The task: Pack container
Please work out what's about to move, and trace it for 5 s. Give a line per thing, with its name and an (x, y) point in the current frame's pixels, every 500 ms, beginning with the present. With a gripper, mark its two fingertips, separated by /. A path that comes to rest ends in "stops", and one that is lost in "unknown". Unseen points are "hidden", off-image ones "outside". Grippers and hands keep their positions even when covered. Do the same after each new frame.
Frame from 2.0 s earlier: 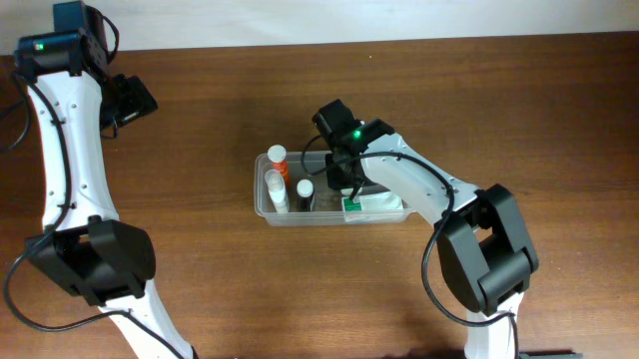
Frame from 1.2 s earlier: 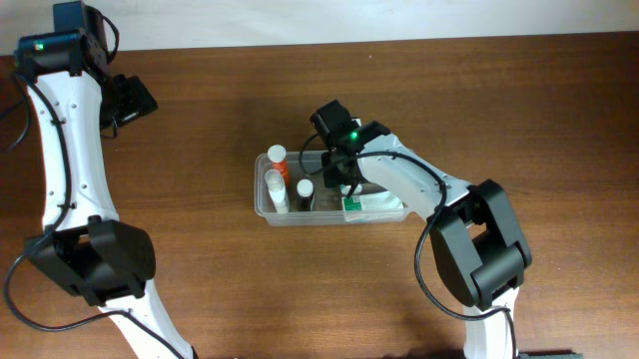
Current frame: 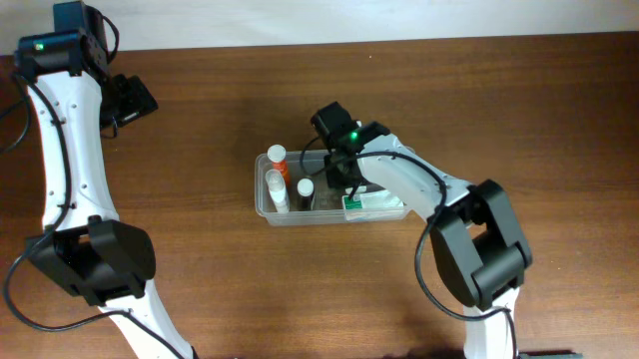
small gold-lidded jar: (353, 185) (347, 185) hidden hidden hidden hidden (355, 167) (346, 172) (337, 175) (337, 177) (333, 182)
robot's right gripper: (345, 177)/(356, 175) (336, 178)/(348, 175) (333, 162)/(345, 159) (330, 175)/(341, 171) (326, 181)/(336, 176) (339, 168)/(351, 163) (352, 169)/(364, 164) (339, 170)/(350, 166) (321, 185)/(328, 177) (334, 184)/(339, 174) (328, 186)/(332, 176)

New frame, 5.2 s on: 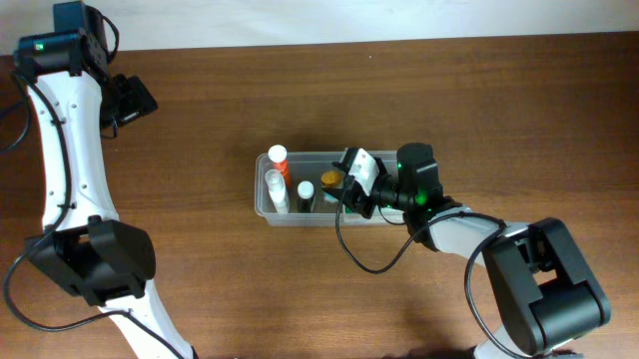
small gold-lidded jar: (332, 184) (326, 204) stops
robot's right gripper: (325, 190)/(333, 170) (327, 187)/(343, 154) (376, 154)/(389, 110) (476, 122)/(488, 77) (585, 137)/(610, 108) (576, 148)/(601, 120) (611, 113)/(617, 104) (538, 97)/(545, 72) (429, 153)/(470, 133) (458, 231)/(522, 208) (440, 214)/(500, 197)

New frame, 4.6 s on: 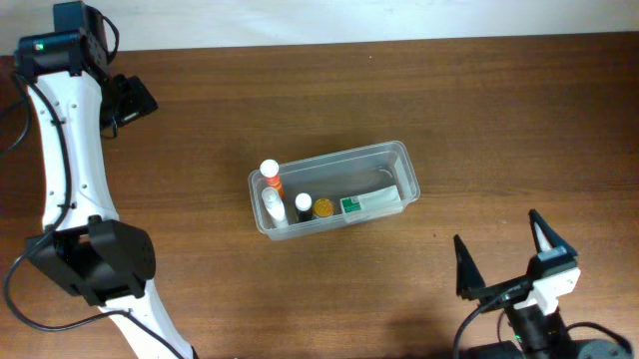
robot's left gripper: (95, 141)/(144, 116) (95, 141)/(144, 116) (95, 141)/(144, 116) (95, 141)/(144, 116) (95, 141)/(144, 116) (145, 123)/(197, 105) (121, 121)/(190, 99) (46, 296)/(125, 274) (117, 293)/(177, 277) (148, 232)/(198, 222) (150, 217)/(204, 215)
robot's right gripper: (457, 236)/(520, 214) (432, 216)/(487, 200) (432, 224)/(483, 212) stops

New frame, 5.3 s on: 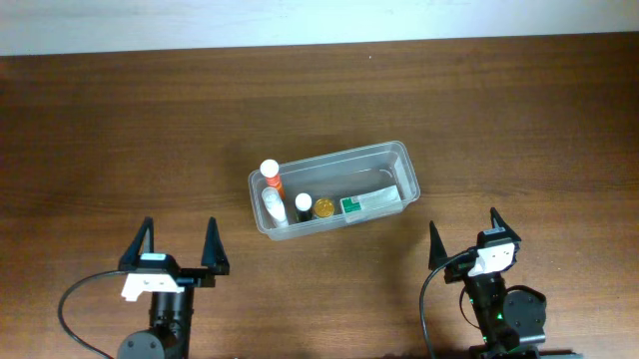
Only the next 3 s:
robot's left gripper: (152, 216)/(210, 216) (171, 227)/(225, 230) stops

